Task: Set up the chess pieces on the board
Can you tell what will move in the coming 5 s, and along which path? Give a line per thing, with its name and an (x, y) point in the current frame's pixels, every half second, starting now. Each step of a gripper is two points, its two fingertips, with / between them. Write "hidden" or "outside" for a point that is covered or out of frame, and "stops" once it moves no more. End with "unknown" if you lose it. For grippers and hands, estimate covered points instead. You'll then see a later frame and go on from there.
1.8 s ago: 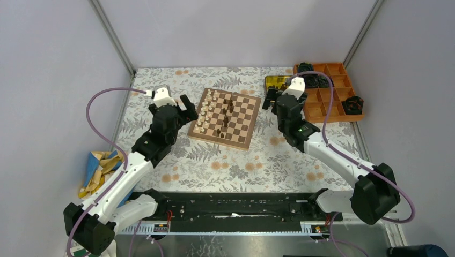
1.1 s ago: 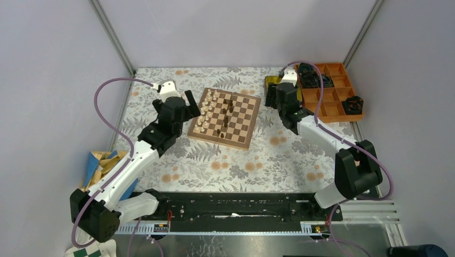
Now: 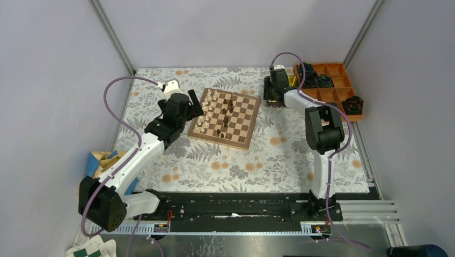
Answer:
yellow metal tin: (283, 91) (283, 91) (284, 91) (283, 90) (284, 106) (287, 132) (284, 142) (280, 141) stops
blue and yellow cloth: (108, 175) (108, 174) (108, 174) (108, 175) (108, 177) (108, 177) (108, 177) (108, 177) (108, 176) (108, 178) (107, 184)
left gripper: (159, 102)/(191, 90) (161, 102)/(192, 90) (160, 102)/(191, 90) (158, 102)/(189, 90) (156, 104)/(187, 91) (156, 106)/(187, 93) (157, 107)/(188, 95) (158, 107)/(188, 95) (161, 103)/(191, 90) (165, 99)/(195, 85) (168, 97)/(197, 83)
right gripper: (265, 100)/(277, 103) (267, 100)/(273, 102) (267, 100)/(271, 102) (265, 102)/(269, 104) (264, 124)/(268, 126) (266, 150)/(270, 151) (264, 158)/(268, 159) (257, 158)/(267, 160) (245, 145)/(259, 148) (234, 128)/(248, 131) (228, 118)/(241, 119)

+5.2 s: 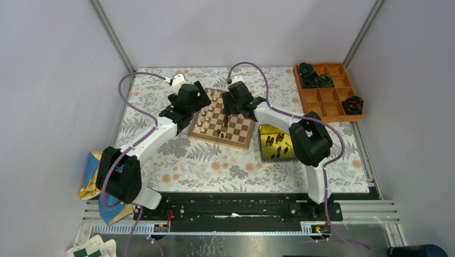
right gripper: (225, 114)/(237, 115) (227, 113)/(236, 114) (229, 112)/(235, 113) (231, 111)/(235, 112) (245, 107)/(248, 107) (249, 107)/(252, 107) (248, 107)/(253, 108) (247, 108)/(253, 109) (246, 108)/(255, 108) (242, 105)/(254, 105) (230, 102)/(242, 100)

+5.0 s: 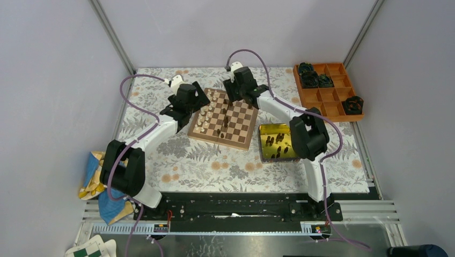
right gripper: (230, 102)/(241, 100) (228, 105)/(238, 103) (228, 106)/(236, 104) (229, 105)/(233, 105) (230, 104)/(234, 104) (236, 97)/(239, 97) (246, 99)/(250, 99) (250, 101)/(253, 101) stops

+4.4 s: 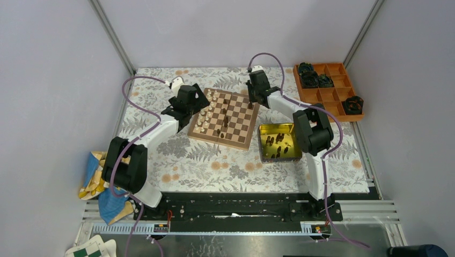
right gripper: (250, 101)/(254, 101) (250, 101)/(254, 101) (250, 101)/(254, 101) (250, 102)/(254, 102) (249, 102)/(256, 102) (249, 101)/(256, 101) (249, 100)/(257, 100) (251, 99)/(259, 99) (243, 105)/(250, 105) (241, 108)/(248, 108) (243, 110)/(249, 110)

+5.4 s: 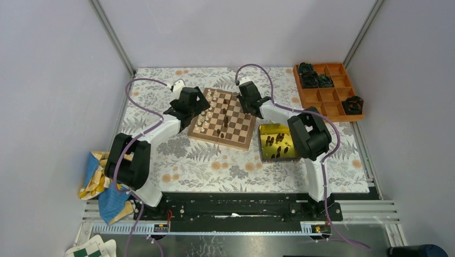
right gripper: (244, 111)/(250, 111) (245, 111)/(250, 111) (245, 111)/(250, 111) (245, 111)/(250, 111) (245, 111)/(250, 111) (245, 111)/(250, 111) (241, 110)/(248, 110) (235, 108)/(242, 107) (229, 106)/(236, 105) (225, 105)/(233, 104) (224, 104)/(231, 104)

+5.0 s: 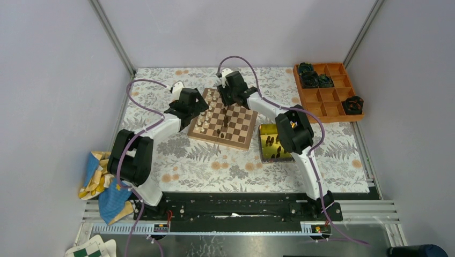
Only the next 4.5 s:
right gripper: (224, 104)/(231, 104) (224, 104)/(229, 103) (225, 104)/(229, 103) (230, 105)/(233, 104) (233, 103)/(236, 103) (237, 101)/(241, 101) (240, 101)/(243, 101) stops

